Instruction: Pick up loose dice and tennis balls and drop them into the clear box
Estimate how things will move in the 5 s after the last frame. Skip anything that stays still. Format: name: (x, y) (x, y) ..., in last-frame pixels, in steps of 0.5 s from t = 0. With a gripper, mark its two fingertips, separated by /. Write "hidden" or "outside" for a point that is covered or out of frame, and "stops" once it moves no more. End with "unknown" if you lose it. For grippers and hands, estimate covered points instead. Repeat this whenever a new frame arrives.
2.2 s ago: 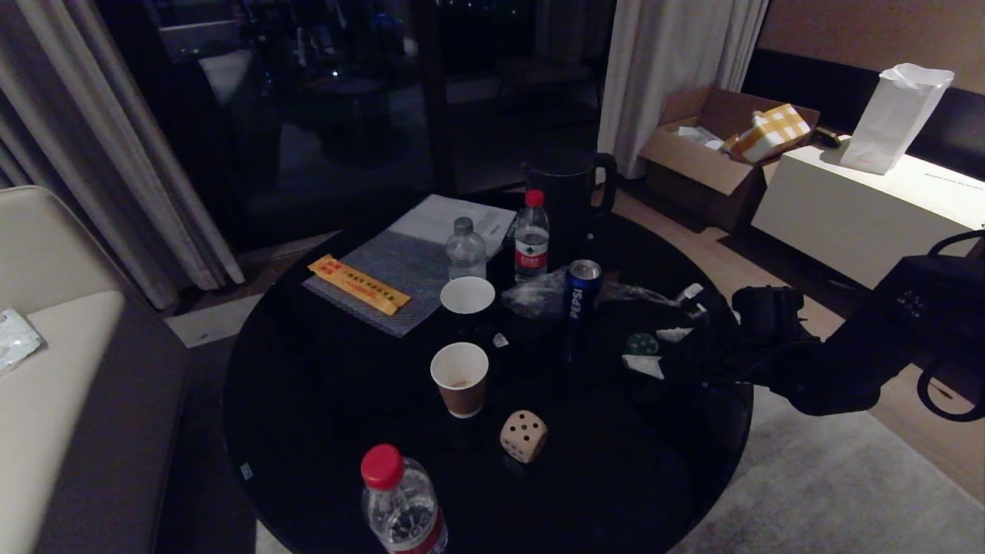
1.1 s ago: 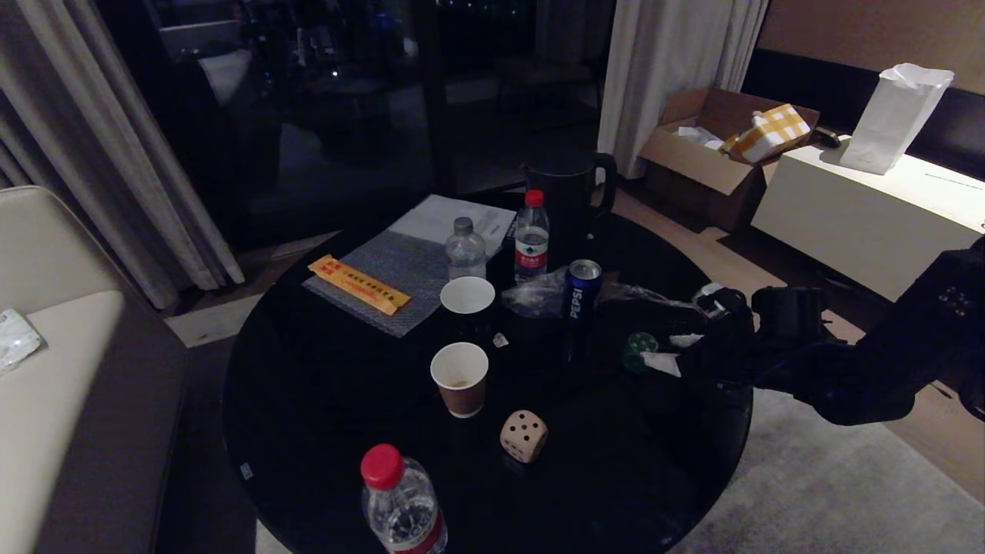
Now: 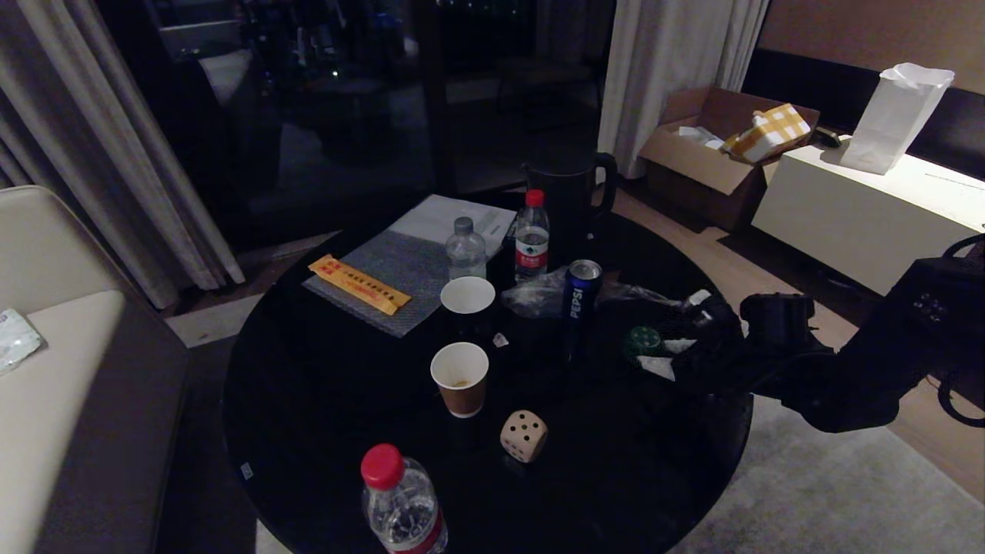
green die: (643, 343) (644, 343) (644, 342) (646, 340) (659, 335) (682, 332) hidden hidden hidden hidden hidden
robot's right gripper: (642, 356)/(664, 341) (634, 350)/(667, 327) (626, 349)/(661, 324) (624, 348)/(658, 325) (636, 344)/(657, 331) (670, 331)/(696, 323) (796, 341)/(835, 340) (934, 523)/outside outside outside outside

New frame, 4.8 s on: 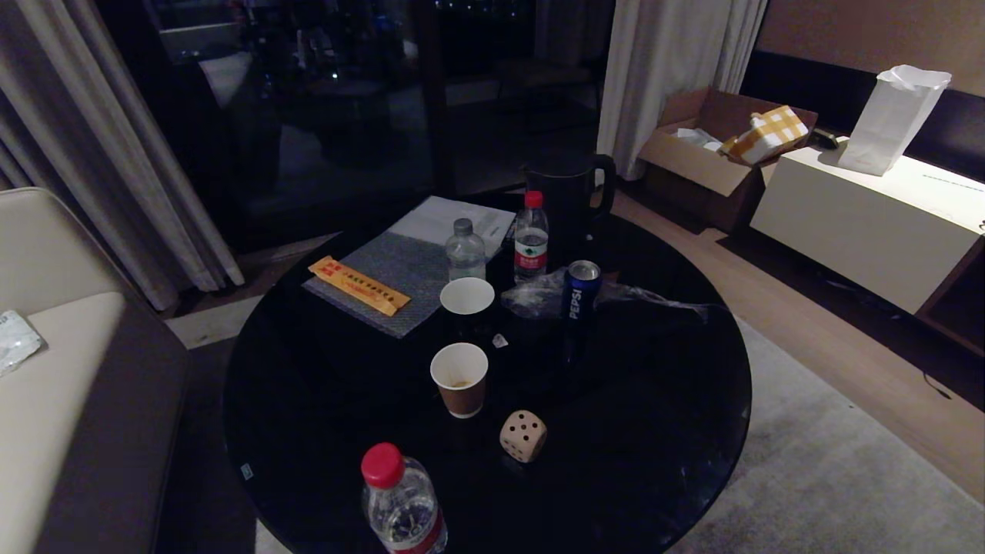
yellow tennis ball: hidden hidden hidden hidden hidden (876, 552) (862, 551) (833, 550) (795, 551) (741, 526) (680, 491)
yellow tennis ball: hidden hidden hidden hidden hidden hidden hidden hidden hidden (682, 539) (653, 525)

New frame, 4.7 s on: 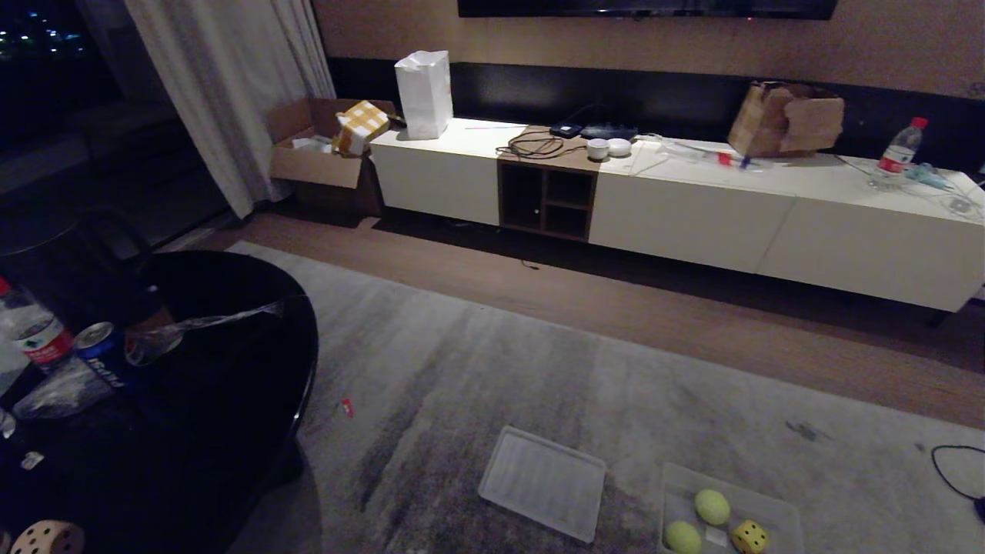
yellow tennis ball: (711, 506) (652, 477) (633, 467) (626, 444) (619, 420) (618, 406) (621, 387) (624, 365) (629, 342) (637, 320) (645, 298)
yellow tennis ball: (682, 539) (629, 513) (613, 503) (606, 477) (598, 450) (598, 436) (600, 418) (603, 397) (606, 376) (611, 356) (616, 336)

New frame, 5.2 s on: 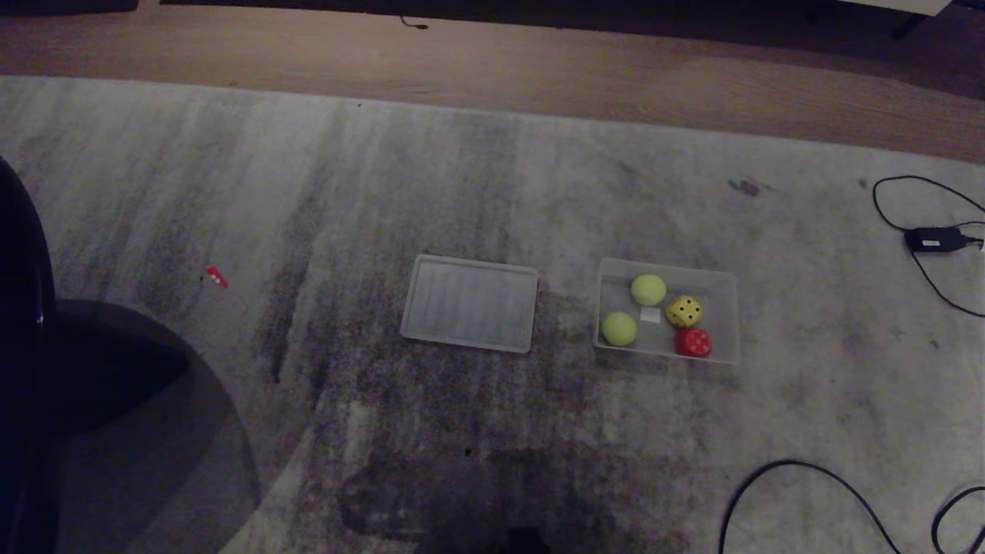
green die: hidden hidden hidden hidden (846, 314) (721, 286) (664, 296) stops
yellow tennis ball: (648, 289) (659, 269) (661, 266) (662, 263) (662, 263) (662, 263) (653, 262) (635, 261) stops
yellow tennis ball: (619, 328) (626, 311) stops
robot's right gripper: outside outside outside (974, 398)/outside (807, 303)/(844, 321) (709, 266)/(734, 282) (687, 272)/(722, 294) (744, 290)/(779, 308) (934, 397)/(935, 397) outside outside

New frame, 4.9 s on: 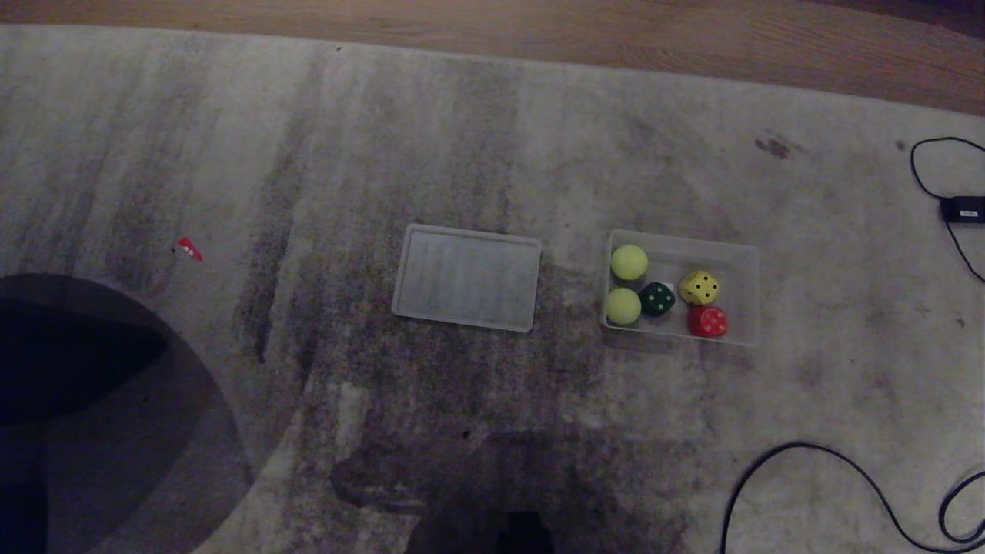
green die: (657, 299) (657, 299) (650, 315) (642, 332) (634, 350) (628, 371) (623, 392) (620, 414) (618, 437) (617, 459) (616, 464)
yellow tennis ball: (628, 263) (628, 263) (621, 281) (615, 300) (608, 320) (603, 342) (599, 365) (595, 386) (594, 410) (593, 433) (593, 438)
yellow tennis ball: (623, 306) (623, 306) (617, 322) (610, 339) (604, 356) (600, 377) (597, 397) (595, 418) (594, 440) (592, 462) (591, 467)

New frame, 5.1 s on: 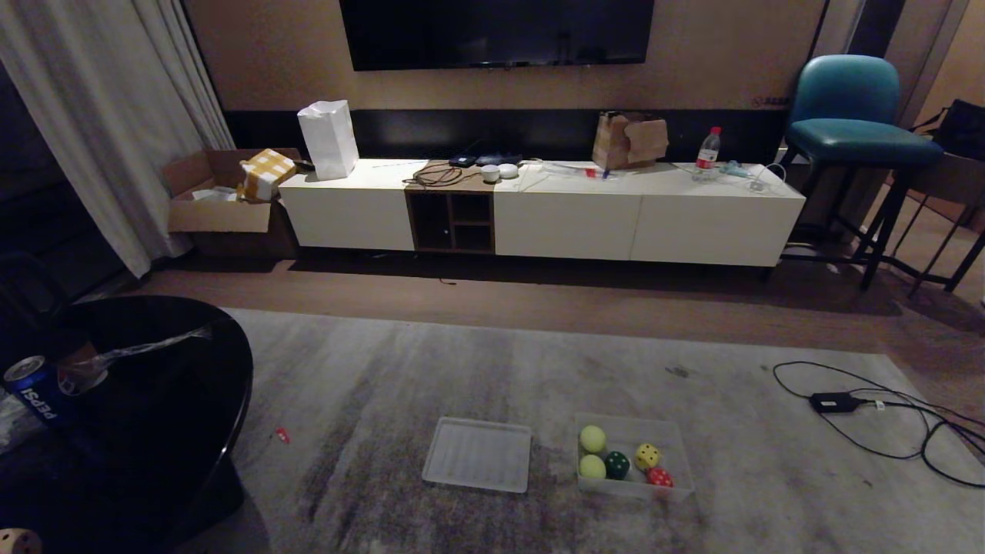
yellow tennis ball: (593, 439) (683, 480) (773, 521) hidden hidden hidden hidden hidden hidden hidden hidden
yellow tennis ball: (591, 468) (676, 507) (761, 547) hidden hidden hidden hidden hidden hidden hidden hidden

